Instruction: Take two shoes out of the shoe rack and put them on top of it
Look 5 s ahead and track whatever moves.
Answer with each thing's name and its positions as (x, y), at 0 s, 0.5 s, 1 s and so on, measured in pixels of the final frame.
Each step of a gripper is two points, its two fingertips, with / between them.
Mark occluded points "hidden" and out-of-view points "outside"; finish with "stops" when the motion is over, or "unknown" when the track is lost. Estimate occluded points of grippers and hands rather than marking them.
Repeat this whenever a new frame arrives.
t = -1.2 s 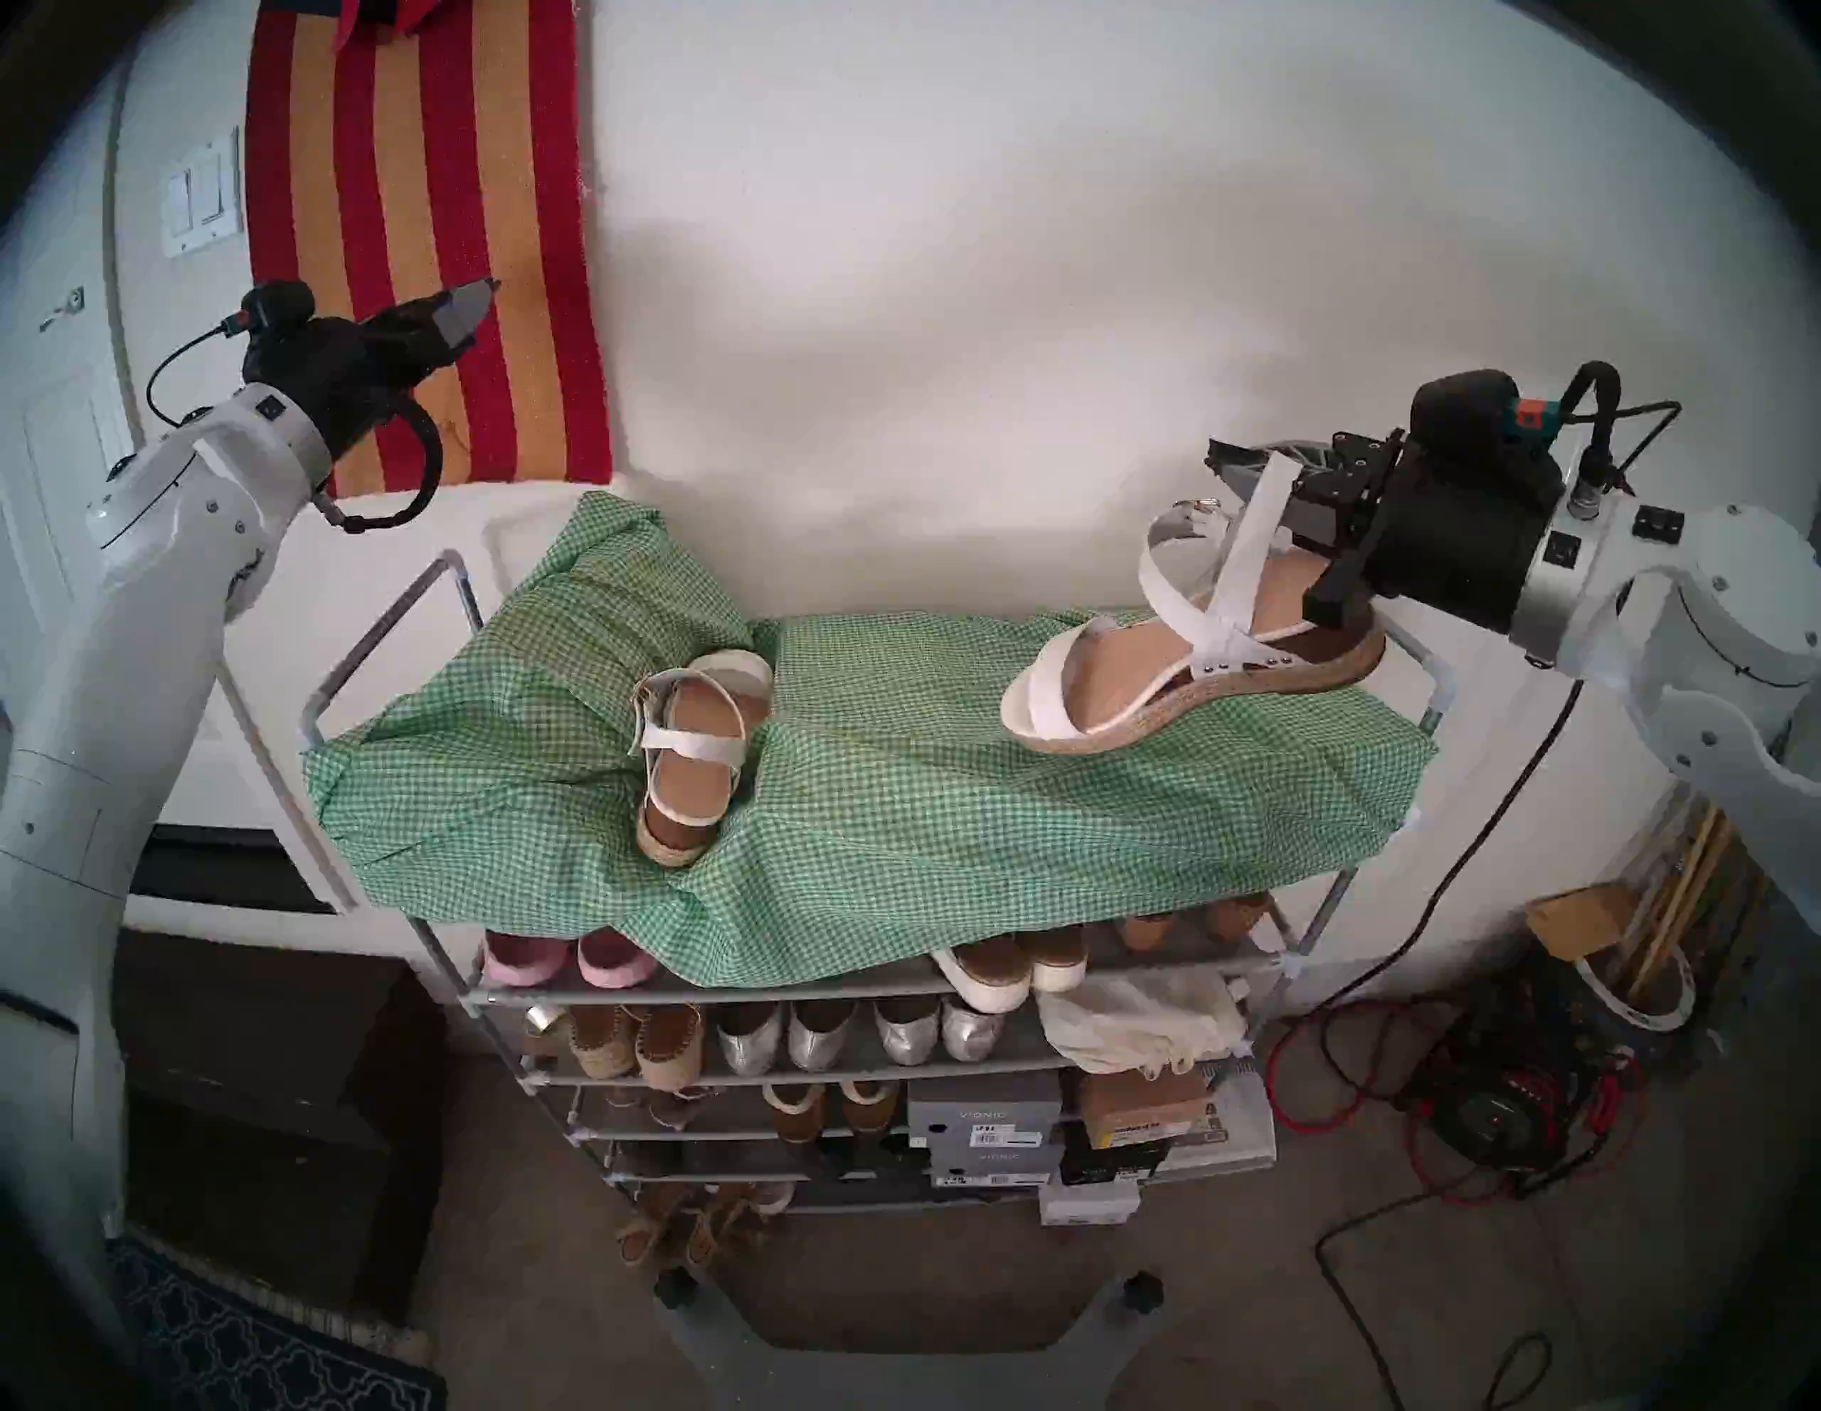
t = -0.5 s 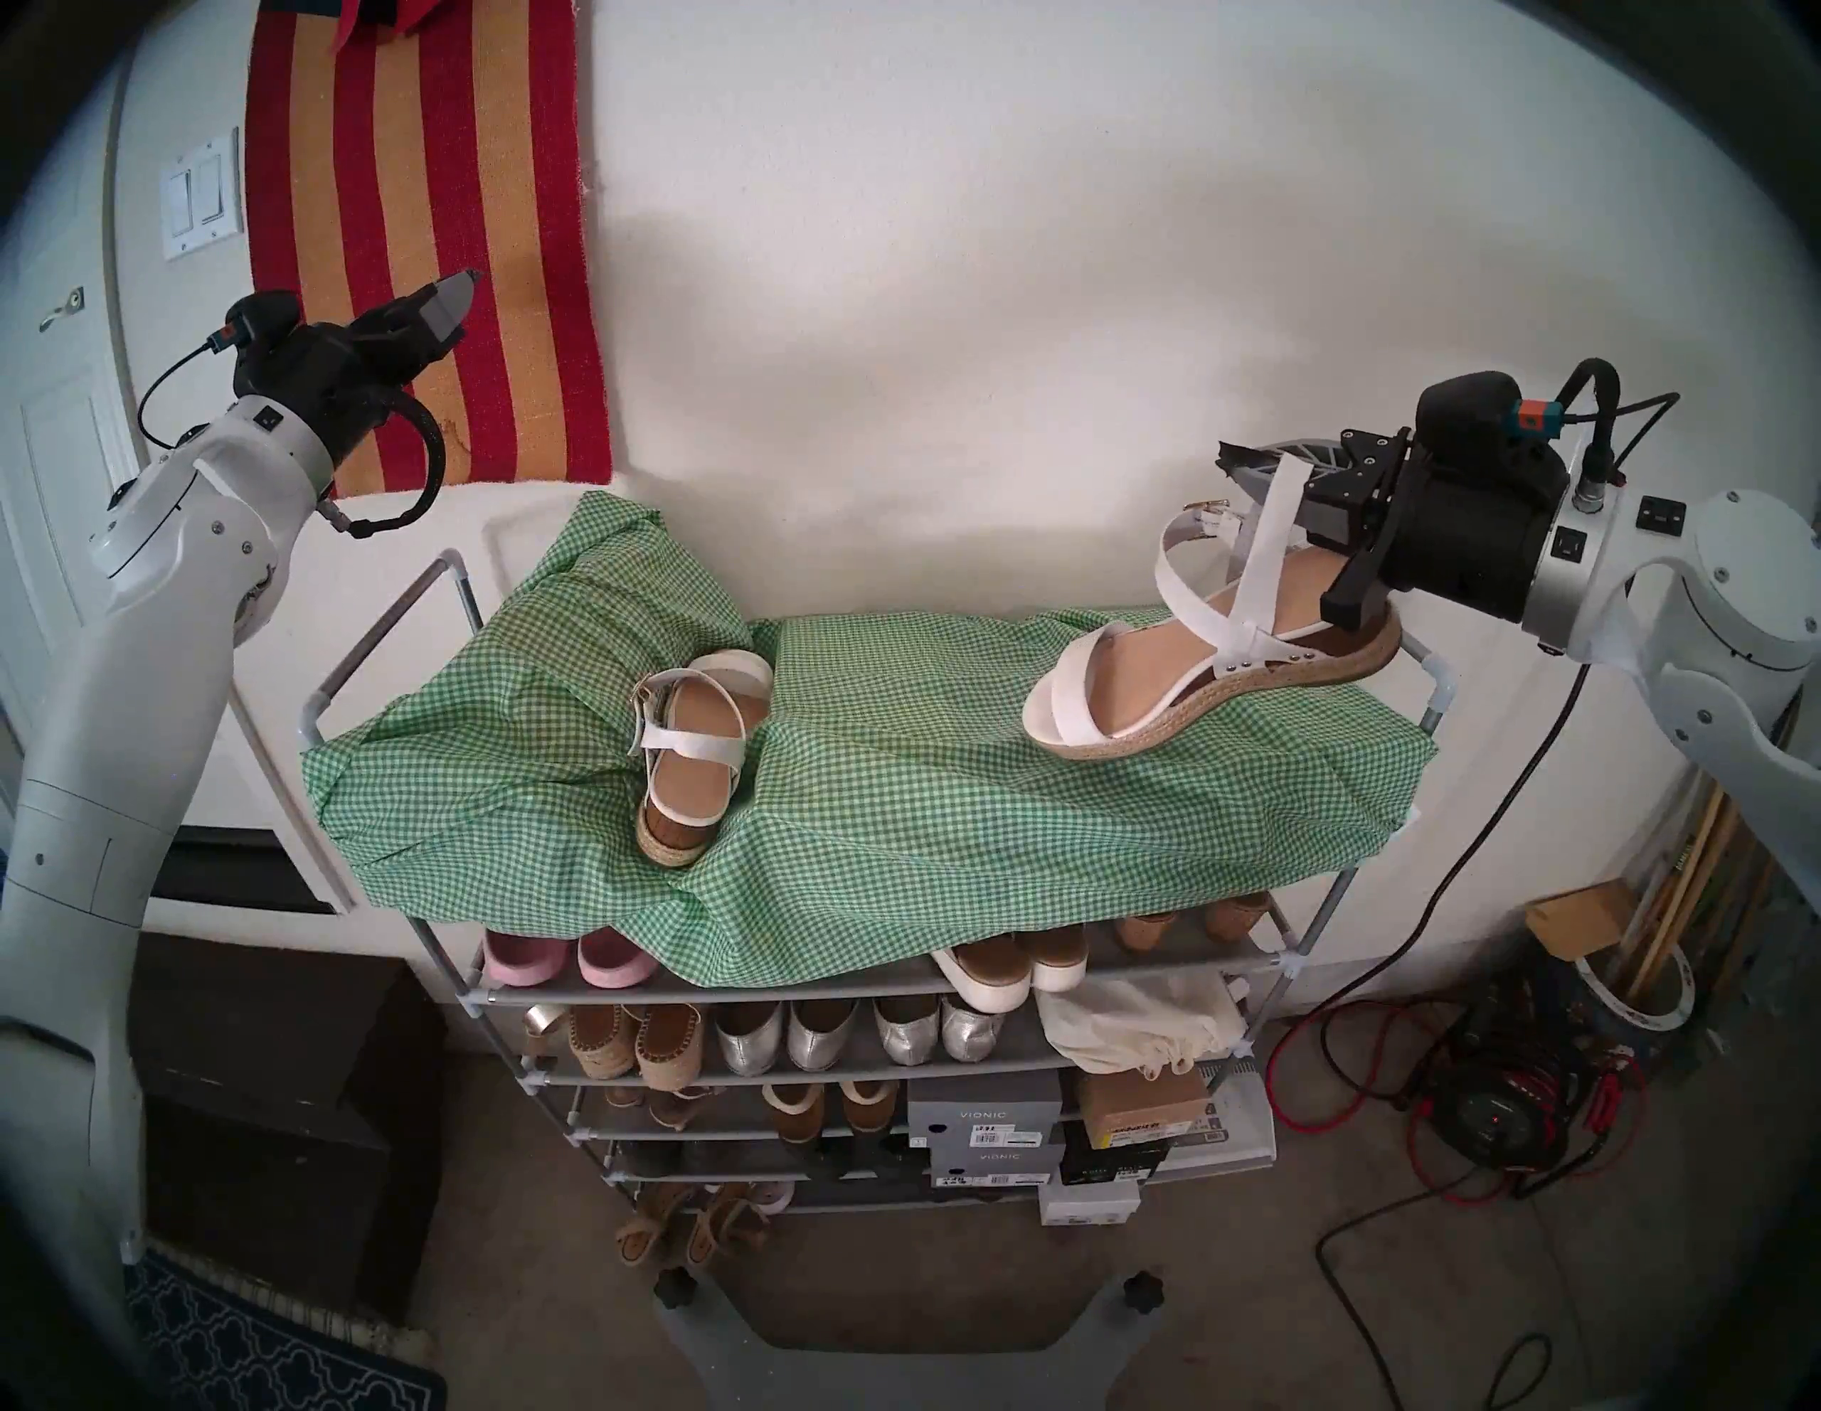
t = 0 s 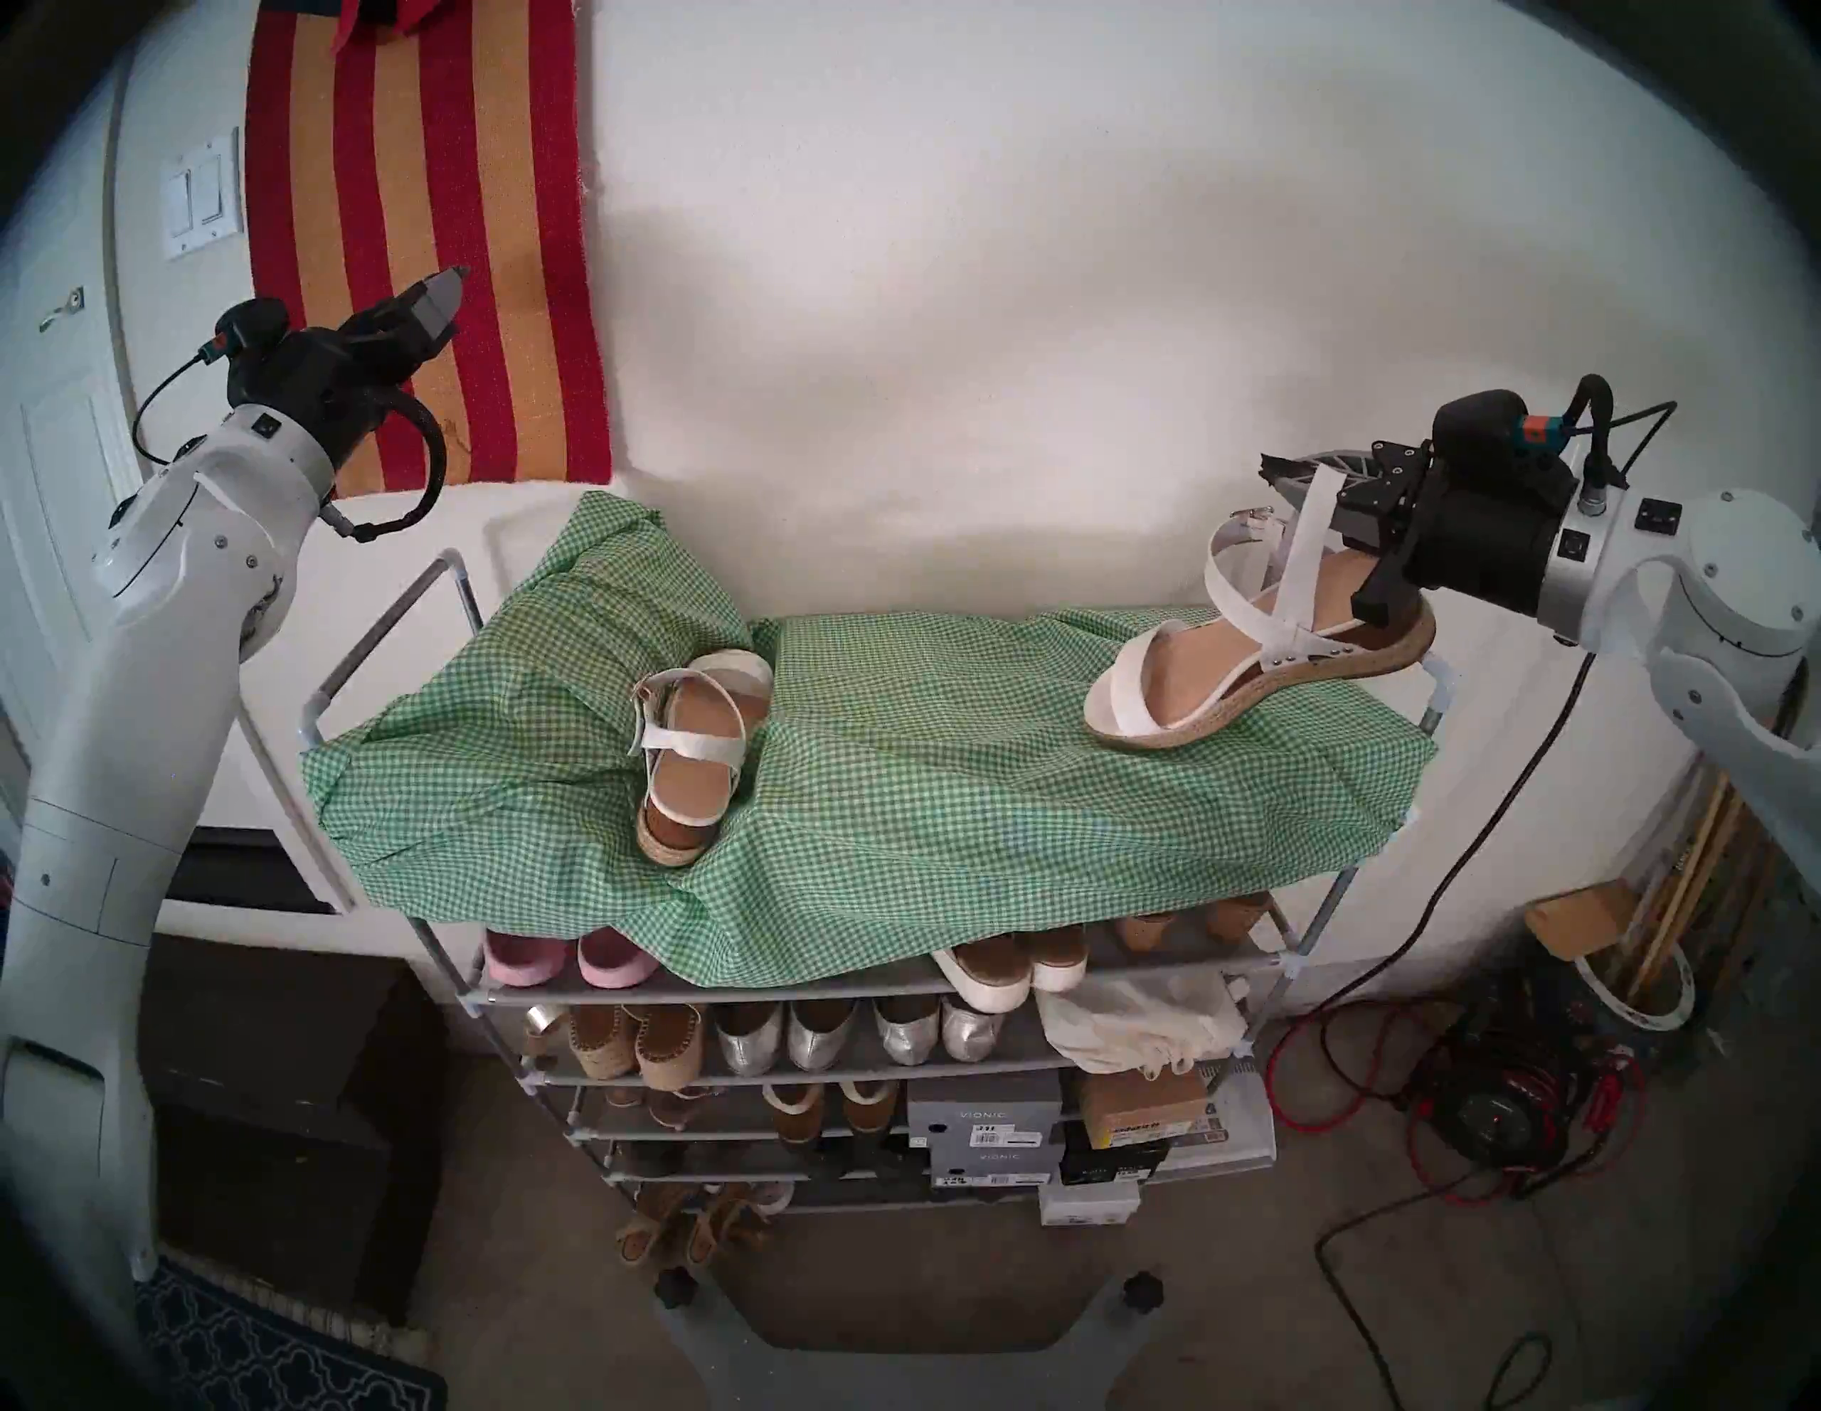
white strappy sandal: (1266, 640) (1266, 648) (1283, 645) (1293, 645) (1280, 660) (1272, 680) (1258, 703) (1263, 714) stops
robot's left gripper: (375, 290)/(443, 254) (362, 293)/(430, 253) (347, 296)/(415, 252) (339, 303)/(408, 256) (331, 307)/(402, 259) (324, 311)/(395, 262) (317, 314)/(389, 264) (312, 317)/(384, 265) (307, 320)/(380, 267) stops
robot's right gripper: (1279, 472)/(1276, 475) (1286, 488)/(1283, 491) (1316, 499)/(1314, 502) (1326, 489)/(1325, 492) (1296, 518)/(1295, 522) (1281, 567)/(1280, 571) (1272, 649)/(1271, 653) (1307, 659)/(1307, 662) (1357, 573)/(1355, 675) (1417, 519)/(1420, 630) (1497, 431)/(1503, 548)

